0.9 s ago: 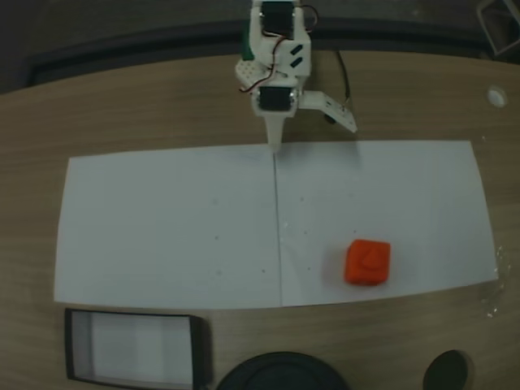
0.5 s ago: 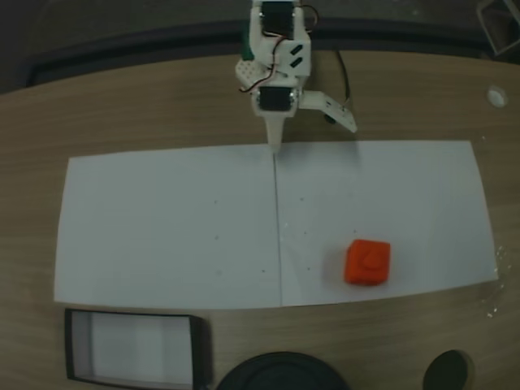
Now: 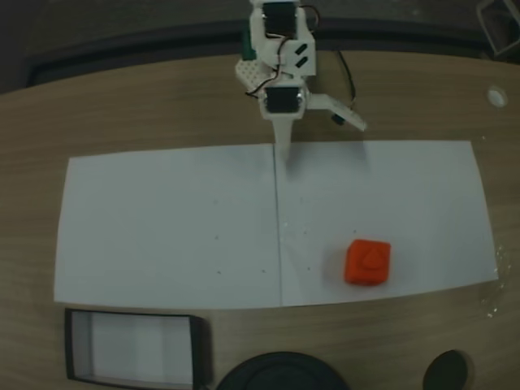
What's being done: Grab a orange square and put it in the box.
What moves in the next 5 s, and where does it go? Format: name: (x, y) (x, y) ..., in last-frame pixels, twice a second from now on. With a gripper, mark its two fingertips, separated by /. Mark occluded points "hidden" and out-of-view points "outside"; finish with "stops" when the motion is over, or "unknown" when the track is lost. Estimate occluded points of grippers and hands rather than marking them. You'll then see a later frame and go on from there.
orange cube: (367, 262) (367, 262) (367, 262) (367, 262) (367, 262) (362, 262) (309, 265) (168, 281) (117, 306) (140, 329) (158, 352)
gripper: (287, 173)/(287, 172) (340, 127)/(337, 138) (379, 194)/(356, 165) (379, 252)/(358, 208) (387, 267)/(365, 223) (387, 281)/(368, 249) (363, 292)/(352, 267) (130, 294)/(143, 275) (127, 351)/(142, 331) (144, 371)/(156, 351) (135, 361)/(155, 333)

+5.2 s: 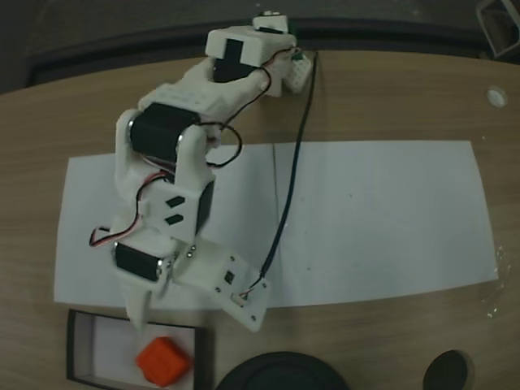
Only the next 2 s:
gripper: (131, 343)/(149, 324) (109, 118)/(109, 118) (267, 17)/(267, 17) (274, 28)/(274, 28) (270, 127)/(270, 127)

